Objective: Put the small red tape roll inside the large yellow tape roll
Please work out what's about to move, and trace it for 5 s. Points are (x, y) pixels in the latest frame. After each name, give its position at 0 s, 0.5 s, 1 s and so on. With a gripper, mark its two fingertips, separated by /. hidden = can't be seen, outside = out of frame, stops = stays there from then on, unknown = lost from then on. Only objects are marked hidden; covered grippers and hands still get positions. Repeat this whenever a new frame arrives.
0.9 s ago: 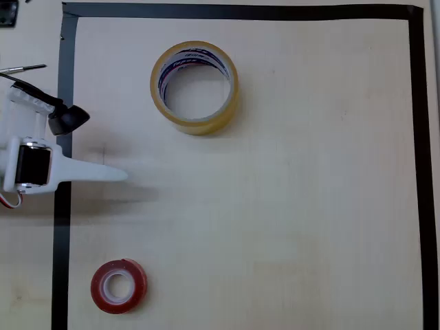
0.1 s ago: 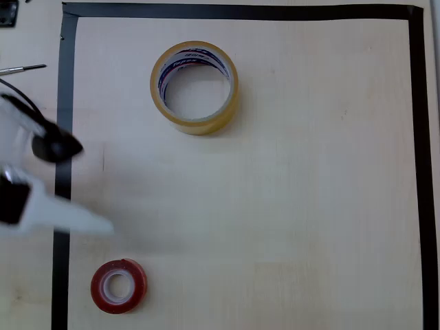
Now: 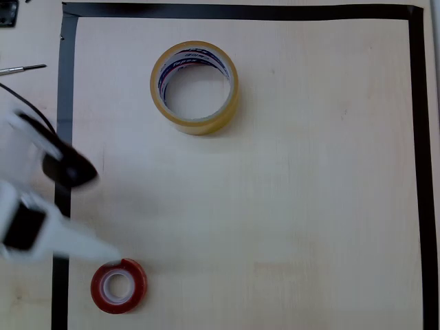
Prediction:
small red tape roll: (119, 286) (119, 286) (118, 285) (113, 279) (108, 273) (109, 253) (135, 174) (163, 101) (186, 89) (198, 81) (203, 96)
gripper: (97, 238)/(112, 250) (74, 256)/(93, 275) (85, 261)/(103, 278) (86, 268)/(103, 285) (88, 263)/(102, 275) (87, 257)/(93, 262) (87, 210)/(95, 213) (141, 108)/(148, 106) (167, 101)/(174, 99) (178, 94)/(187, 90) (171, 93)/(187, 88)

